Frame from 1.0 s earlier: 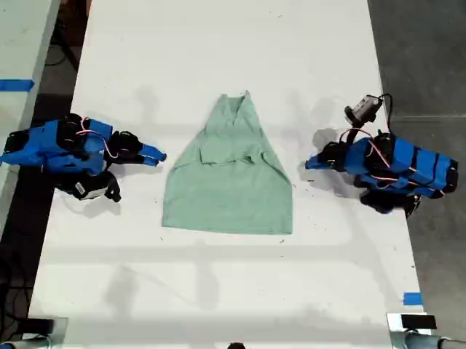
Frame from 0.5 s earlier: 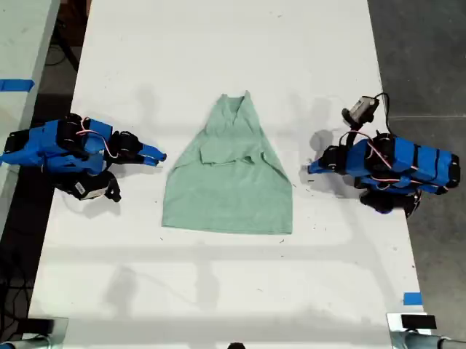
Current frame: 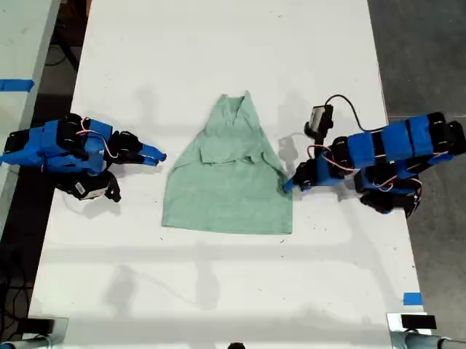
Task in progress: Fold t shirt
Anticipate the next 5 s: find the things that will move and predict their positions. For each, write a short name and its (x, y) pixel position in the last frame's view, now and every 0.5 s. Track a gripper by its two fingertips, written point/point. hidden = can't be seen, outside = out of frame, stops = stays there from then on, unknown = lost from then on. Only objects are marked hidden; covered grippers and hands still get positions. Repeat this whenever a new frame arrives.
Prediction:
robot's right gripper: (298, 185)/(310, 187) (291, 193)/(295, 193) (275, 178)/(276, 178) (233, 184)/(238, 183) (271, 168)/(275, 167) (306, 187)/(307, 188) (306, 183)/(307, 184) stops

